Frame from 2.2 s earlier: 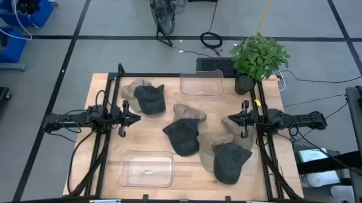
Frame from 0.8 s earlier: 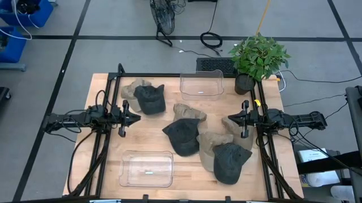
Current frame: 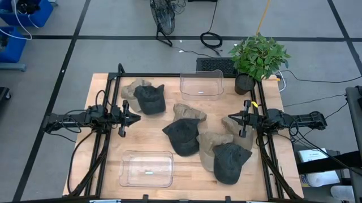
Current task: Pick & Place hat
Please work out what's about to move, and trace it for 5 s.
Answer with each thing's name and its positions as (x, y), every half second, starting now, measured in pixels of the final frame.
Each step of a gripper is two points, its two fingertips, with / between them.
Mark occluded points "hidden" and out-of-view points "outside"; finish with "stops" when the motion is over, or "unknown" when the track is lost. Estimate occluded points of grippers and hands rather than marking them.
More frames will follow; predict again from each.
beige cap: (214, 149) (214, 149) (214, 149) (214, 149) (214, 149) (214, 149) (214, 149) (214, 149) (214, 149) (209, 131) (197, 109)
robot's right gripper: (228, 116)/(228, 116) (228, 116)/(228, 116) (228, 116)/(228, 116) (230, 110)/(230, 110) (217, 99)/(217, 99) (203, 111)/(203, 110) (208, 132)/(210, 124) (212, 145)/(214, 136) (213, 143)/(214, 139) (214, 132)/(214, 132) (204, 107)/(204, 107)

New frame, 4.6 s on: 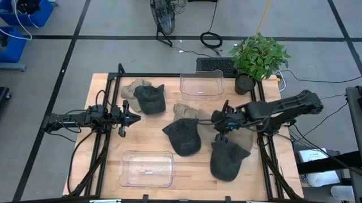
beige cap: (207, 125) (194, 105) (197, 83) (200, 78) (200, 82) stops
robot's left gripper: (142, 117)/(142, 119) (142, 117)/(142, 119) (142, 117)/(142, 119) (142, 117)/(142, 119) (142, 117)/(142, 119) (142, 117)/(142, 119) (142, 117)/(142, 119) (142, 117)/(142, 119) (142, 117)/(142, 119) (141, 115)/(141, 117) (144, 110)/(144, 110)
robot's right gripper: (214, 128)/(214, 128) (201, 101)/(201, 101) (200, 72)/(200, 72) (204, 77)/(204, 77) (202, 85)/(202, 85) (201, 77)/(201, 76) (200, 78)/(201, 74) (201, 75)/(204, 69) (193, 105)/(193, 104) (202, 127)/(202, 127) (210, 126)/(210, 126)

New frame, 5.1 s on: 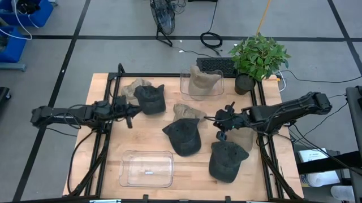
black cap: (150, 99) (150, 99) (150, 99) (150, 99) (151, 99) (151, 100) (153, 103) (155, 108) (155, 127) (154, 146) (153, 151)
robot's left gripper: (145, 107)/(145, 107) (153, 96)/(153, 96) (151, 92)/(154, 95) (136, 85)/(146, 89) (135, 88)/(145, 90) (138, 91)/(143, 92) (145, 90)/(145, 90) (149, 97)/(149, 98) (155, 109)/(155, 109) (151, 141)/(151, 142) (142, 147)/(143, 147)
robot's right gripper: (213, 124)/(213, 124) (221, 122)/(221, 122) (221, 121)/(221, 121) (220, 115)/(220, 115) (220, 112)/(220, 112) (221, 111)/(221, 111) (221, 111)/(221, 111) (221, 111)/(221, 111) (221, 111)/(221, 111) (220, 111)/(220, 111) (218, 109)/(218, 109)

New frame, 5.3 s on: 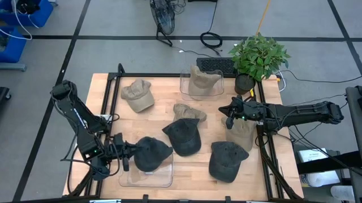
robot's left gripper: (143, 147)/(143, 148) (142, 151)/(143, 154) (142, 148)/(144, 156) (141, 148)/(143, 156) (136, 129)/(140, 137) (150, 109)/(151, 109) (155, 102)/(155, 102) (157, 102)/(157, 102) (155, 103)/(155, 103) (158, 102)/(158, 102) (158, 102)/(158, 103)
robot's right gripper: (218, 109)/(218, 109) (218, 109)/(218, 109) (218, 109)/(218, 109) (218, 109)/(218, 109) (218, 109)/(218, 109) (218, 109)/(218, 109) (218, 108)/(218, 108) (215, 106)/(215, 106) (228, 111)/(228, 111) (244, 125)/(247, 119) (240, 125)/(244, 119)

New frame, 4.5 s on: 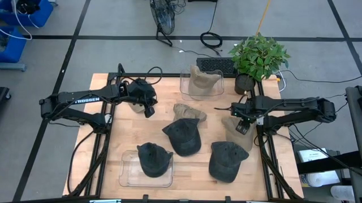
beige cap: (239, 133) (239, 133) (239, 133) (236, 133) (227, 123) (205, 100) (196, 86) (198, 82) stops
robot's right gripper: (244, 125)/(247, 119) (240, 125)/(244, 119) (238, 129)/(242, 124) (236, 130)/(236, 130) (228, 120)/(229, 120) (209, 95)/(209, 95) (202, 72)/(202, 72) (201, 81)/(202, 80) (201, 86)/(204, 85) (205, 87)/(211, 82) (216, 109)/(216, 108)

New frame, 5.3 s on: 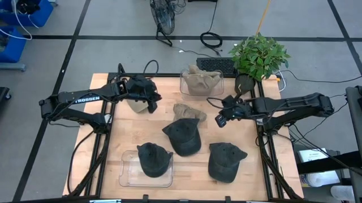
black cap: (183, 136) (183, 136) (183, 136) (184, 137) (185, 138) (180, 135) (167, 142) (152, 163) stops
robot's left gripper: (161, 96)/(162, 98) (161, 97)/(163, 106) (164, 118)/(167, 127) (169, 123)/(172, 131) (173, 134)/(173, 134) (174, 127)/(174, 127) (156, 140)/(156, 140) (142, 159)/(142, 160) (143, 161)/(143, 162) (134, 153)/(138, 163) (134, 143)/(141, 154)
robot's right gripper: (218, 113)/(219, 112) (222, 116)/(222, 116) (222, 118)/(222, 118) (220, 121)/(221, 121) (219, 123)/(219, 123) (218, 122)/(218, 122) (219, 123)/(219, 123) (216, 122)/(216, 122) stops

